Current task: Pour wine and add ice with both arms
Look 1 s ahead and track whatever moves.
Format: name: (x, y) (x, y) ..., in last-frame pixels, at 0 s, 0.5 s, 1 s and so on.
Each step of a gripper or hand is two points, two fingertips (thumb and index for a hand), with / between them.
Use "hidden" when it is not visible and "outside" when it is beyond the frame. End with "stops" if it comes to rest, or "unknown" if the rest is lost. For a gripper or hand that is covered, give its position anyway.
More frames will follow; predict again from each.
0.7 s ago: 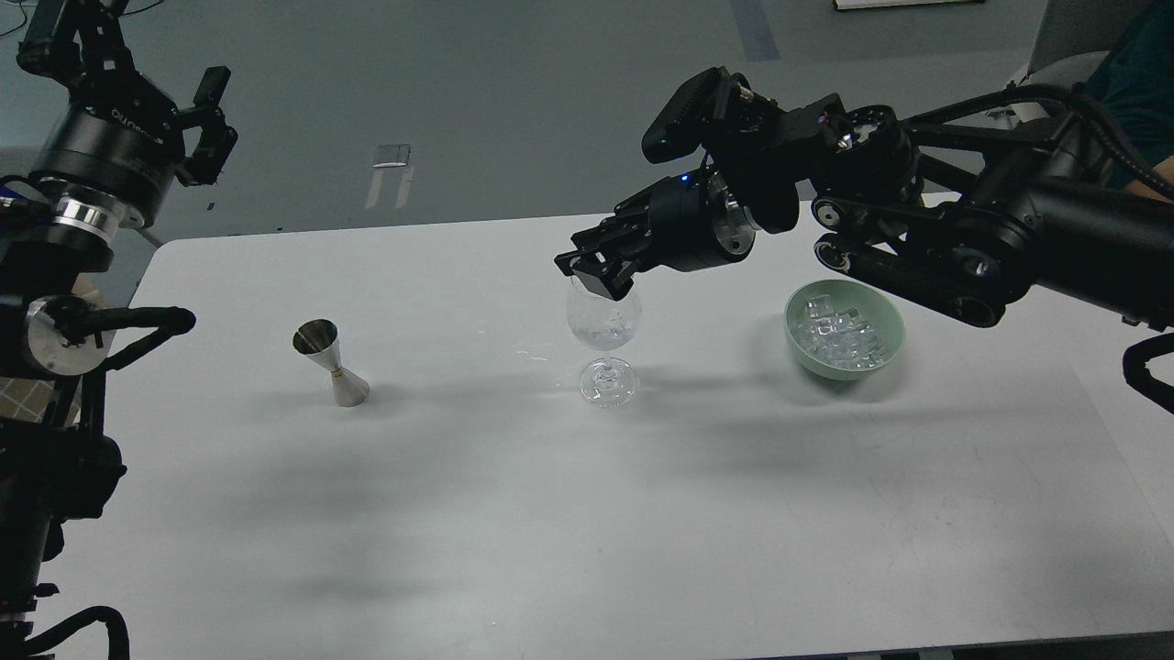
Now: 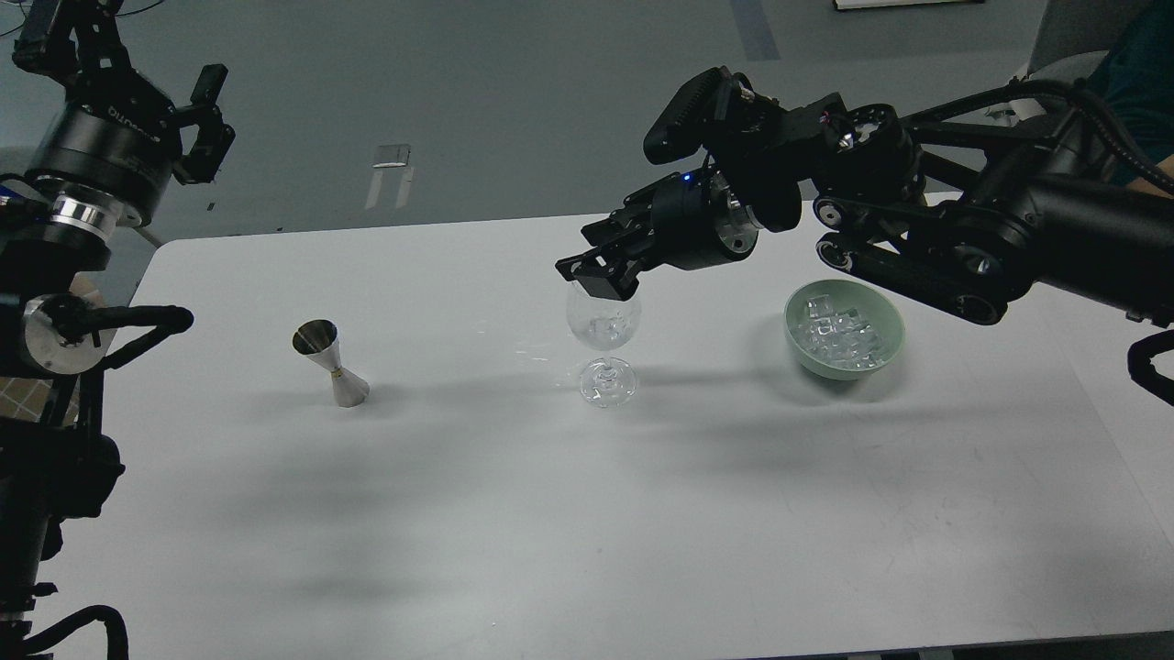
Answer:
left robot hand: (216, 68)/(103, 2) (211, 55)/(88, 0) (246, 26)/(155, 0)
right robot hand: (585, 233)/(558, 266) (587, 90)/(565, 88) outside
robot's left gripper: outside/(212, 63) outside/(206, 49) outside/(244, 24)
robot's right gripper: (566, 280)/(593, 243) (571, 105)/(632, 75) outside

